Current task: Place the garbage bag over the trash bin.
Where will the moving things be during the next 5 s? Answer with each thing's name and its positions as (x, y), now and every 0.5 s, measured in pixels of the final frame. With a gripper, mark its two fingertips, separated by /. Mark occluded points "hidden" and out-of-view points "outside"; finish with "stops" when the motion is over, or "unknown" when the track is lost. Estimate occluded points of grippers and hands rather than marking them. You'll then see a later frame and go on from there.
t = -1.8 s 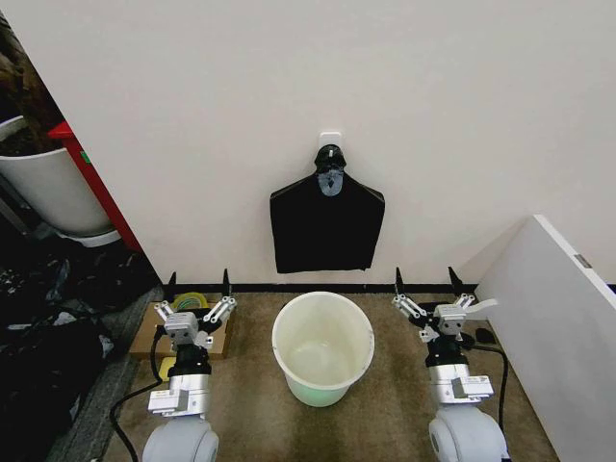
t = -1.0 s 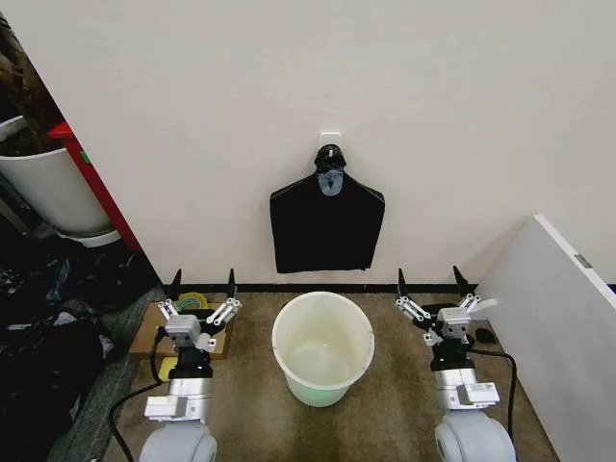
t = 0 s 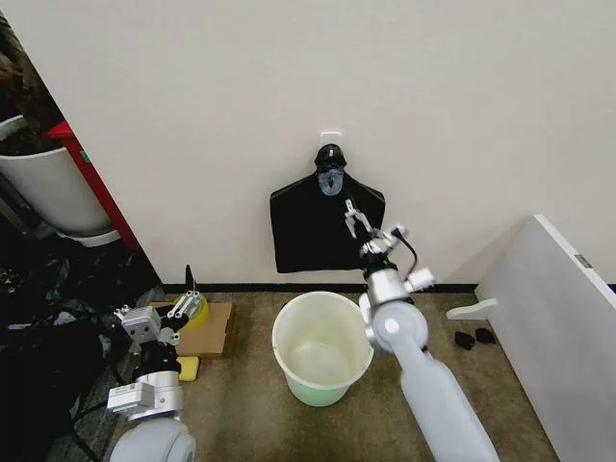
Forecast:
black garbage bag: (326, 219) (326, 219) (325, 218) (330, 218) (328, 232) (327, 242) (326, 239) (326, 232) stops
robot's left gripper: (136, 280)/(186, 269) (138, 277)/(188, 267) (140, 279)/(188, 268) (142, 279)/(190, 268) (146, 275)/(194, 265) (150, 271)/(197, 261) (150, 271)/(196, 261) (150, 271)/(197, 261) (147, 273)/(194, 262) (149, 273)/(195, 262) (165, 260)/(210, 254)
robot's right gripper: (365, 211)/(350, 197) (337, 189)/(325, 173) (331, 181)/(326, 175) (336, 195)/(336, 195) (332, 285)/(331, 285) (327, 333)/(327, 333) (332, 321)/(331, 322) (375, 286)/(356, 298) (374, 250)/(343, 264) (363, 252)/(352, 256) (355, 249)/(355, 249)

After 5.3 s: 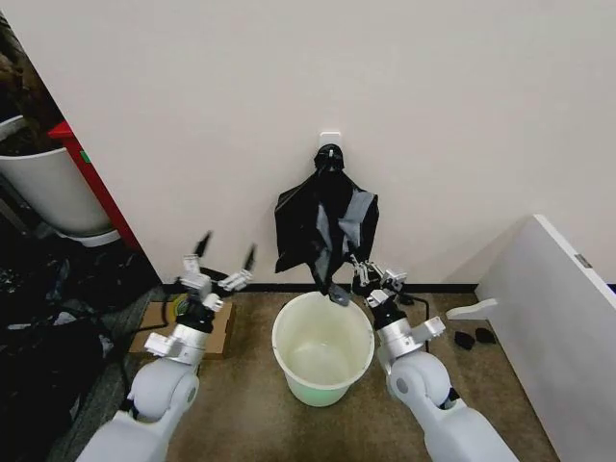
black garbage bag: (327, 229) (330, 230) (328, 230) (323, 233) (319, 237) (322, 252) (325, 268) (328, 289) (331, 311) (328, 328) (311, 344)
robot's left gripper: (215, 236)/(255, 248) (279, 245)/(308, 270) (290, 249)/(315, 267) (290, 255)/(299, 260) (257, 242)/(257, 242) (229, 261)/(229, 261) (256, 256)/(256, 256) (252, 270)/(252, 270) (280, 292)/(280, 292) (277, 329)/(277, 329) (255, 348)/(255, 348)
robot's right gripper: (349, 243)/(349, 243) (343, 246)/(343, 246) (341, 247)/(341, 247) (341, 246)/(341, 246) (370, 268)/(370, 268) (371, 312)/(371, 312) (381, 277)/(381, 277) (386, 280)/(385, 280) (389, 283)/(389, 283) (370, 334)/(370, 334) (362, 381)/(362, 381)

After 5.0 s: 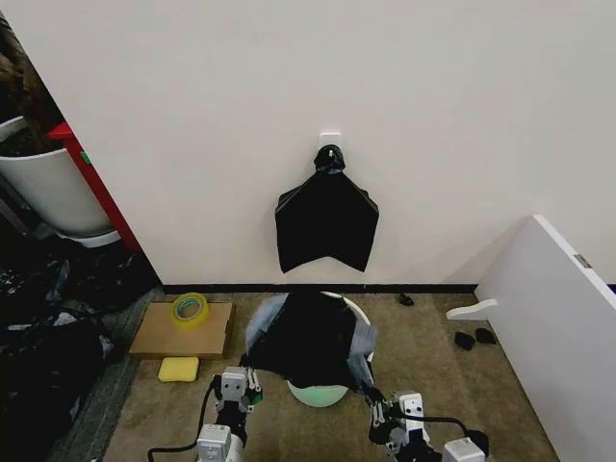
black garbage bag: (311, 344) (308, 361) (312, 364) (316, 364) (318, 364) (305, 369) (299, 372) (300, 372) (301, 372) (302, 372) (309, 362)
pale green trash bin: (323, 348) (323, 348) (323, 348) (323, 347) (321, 345) (323, 347) (323, 347) (324, 347) (324, 347) (325, 347) (336, 345)
robot's left gripper: (255, 348)/(255, 348) (258, 367)/(258, 367) (263, 371)/(264, 371) (266, 369)/(266, 369) (264, 367)/(264, 367) (221, 375)/(240, 377) (212, 362)/(252, 372) (247, 314)/(291, 331) (227, 305)/(273, 307) (213, 311)/(258, 308) (211, 313)/(256, 309)
robot's right gripper: (362, 381)/(362, 381) (375, 398)/(375, 398) (391, 390)/(391, 390) (392, 378)/(392, 378) (387, 375)/(387, 375) (409, 388)/(391, 393) (422, 353)/(384, 369) (402, 307)/(369, 318) (364, 305)/(337, 316) (356, 305)/(337, 313) (359, 312)/(353, 314)

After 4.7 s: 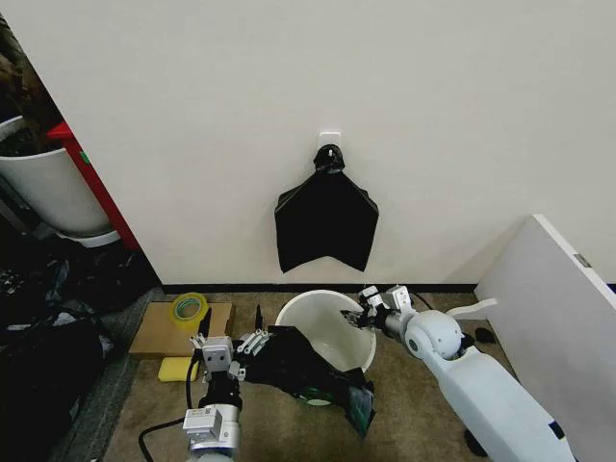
black garbage bag: (302, 372) (313, 356) (324, 341) (333, 329) (335, 326) (336, 326) (340, 324) (342, 322) (345, 320) (353, 320) (354, 320)
pale green trash bin: (325, 346) (343, 344) (360, 341) (375, 339) stops
robot's left gripper: (212, 312)/(257, 308) (209, 314)/(254, 309) (211, 313)/(257, 308) (210, 311)/(255, 307) (213, 313)/(257, 309) (209, 316)/(253, 312) (239, 306)/(278, 308) (286, 302)/(318, 305) (308, 322)/(336, 328) (328, 321)/(357, 328) (330, 326)/(348, 331)
robot's right gripper: (355, 306)/(341, 313) (375, 316)/(374, 316) (401, 345)/(401, 345) (411, 352)/(404, 346) (382, 307)/(352, 300) (354, 320)/(323, 321) (368, 316)/(358, 315) (369, 315)/(369, 315) (379, 310)/(379, 310) (386, 313)/(386, 313) (387, 312)/(387, 312)

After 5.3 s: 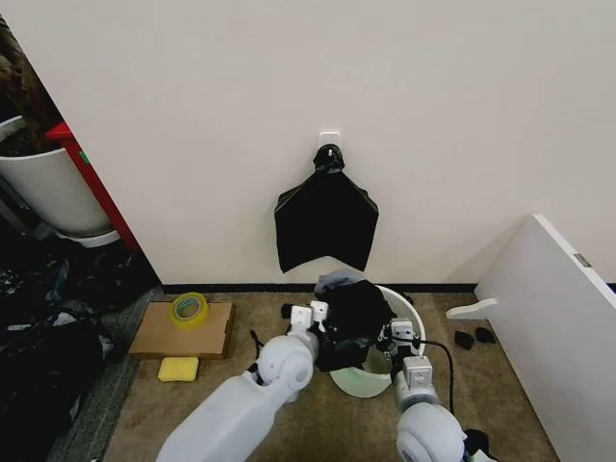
black garbage bag: (353, 320) (341, 320) (354, 305) (348, 284) (348, 286) (349, 290) (343, 286) (348, 289) stops
pale green trash bin: (373, 341) (345, 345) (345, 343) (344, 321) (345, 311) (345, 305) stops
robot's left gripper: (329, 321)/(336, 322) (302, 318)/(303, 318) (299, 311)/(301, 311) (302, 283)/(303, 284) (303, 269)/(305, 269) (300, 270)/(302, 270) (293, 270)/(295, 270) (299, 275)/(300, 275) stops
robot's right gripper: (386, 310)/(386, 310) (392, 297)/(392, 297) (412, 284)/(412, 284) (430, 292)/(430, 292) (367, 332)/(367, 332) (399, 337)/(390, 355) (413, 318)/(394, 359) (393, 298)/(365, 318) (388, 319)/(378, 325) (393, 308)/(387, 311) (396, 318)/(388, 320)

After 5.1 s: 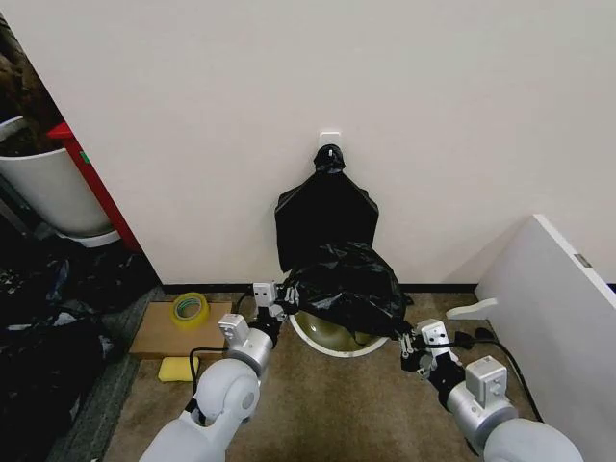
black garbage bag: (347, 289) (342, 283) (340, 283) (346, 282) (343, 278) (339, 276) (342, 278) (341, 283) (338, 279) (335, 274) (326, 278)
pale green trash bin: (344, 302) (340, 297) (337, 288) (342, 283) (339, 279) (336, 277) (340, 278) (339, 280) (337, 278) (334, 276) (326, 279)
robot's left gripper: (297, 275)/(299, 275) (294, 271)/(295, 271) (287, 264)/(289, 264) (300, 263)/(301, 263) (287, 258)/(288, 257) (288, 260)/(289, 259) (290, 260)/(291, 259) (293, 261)/(294, 260) (302, 267)/(304, 267) (291, 260)/(292, 260) (278, 262)/(279, 262)
robot's right gripper: (394, 319)/(391, 320) (372, 316)/(372, 316) (356, 373)/(356, 373) (363, 366)/(363, 366) (346, 383)/(344, 400) (349, 328)/(336, 352) (347, 329)/(344, 334) (324, 365)/(324, 365) (349, 345)/(349, 345) (366, 339)/(363, 345) (373, 305)/(351, 339)

